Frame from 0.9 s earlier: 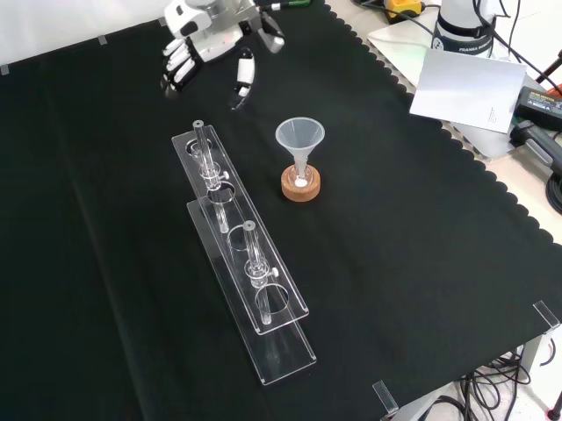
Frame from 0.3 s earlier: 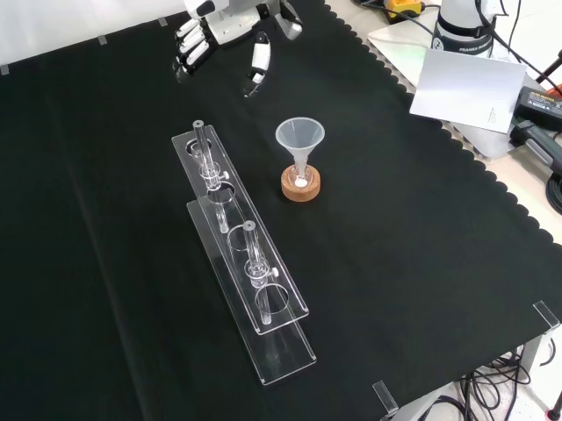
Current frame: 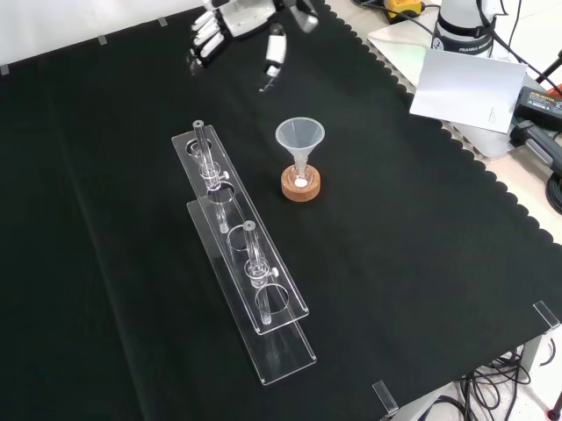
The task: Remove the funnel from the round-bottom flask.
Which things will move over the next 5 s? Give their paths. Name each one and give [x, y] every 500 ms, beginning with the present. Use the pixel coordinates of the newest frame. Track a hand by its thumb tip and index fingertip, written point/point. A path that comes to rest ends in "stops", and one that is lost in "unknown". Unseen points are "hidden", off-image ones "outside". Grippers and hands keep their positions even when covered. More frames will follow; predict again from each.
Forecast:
translucent plastic funnel: [300, 142] [300, 142] [300, 142] [300, 142] [300, 142] [300, 142] [300, 142] [300, 142] [303, 143] [304, 133] [303, 130]
white five-fingered robot hand: [262, 90]/[195, 73] [321, 92]/[247, 79] [353, 102]/[273, 92] [354, 116]/[274, 112] [351, 130]/[274, 130] [346, 139]/[271, 142] [341, 143]/[268, 146] [339, 147]/[266, 150] [335, 147]/[268, 152] [334, 139]/[269, 141] [333, 137]/[270, 137]

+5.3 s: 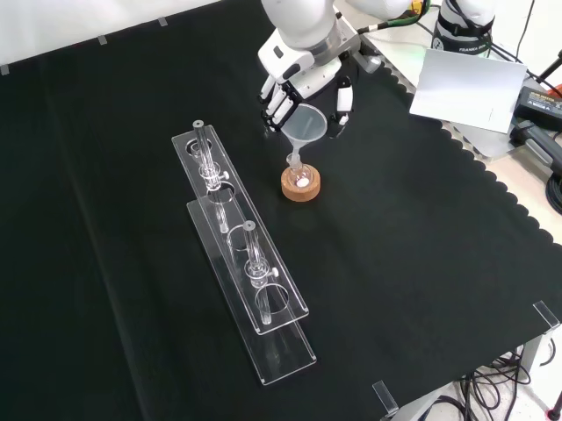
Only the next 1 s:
translucent plastic funnel: [302, 129] [305, 125] [297, 91]
white five-fingered robot hand: [332, 136]/[270, 136] [335, 132]/[272, 132] [328, 102]/[263, 94]

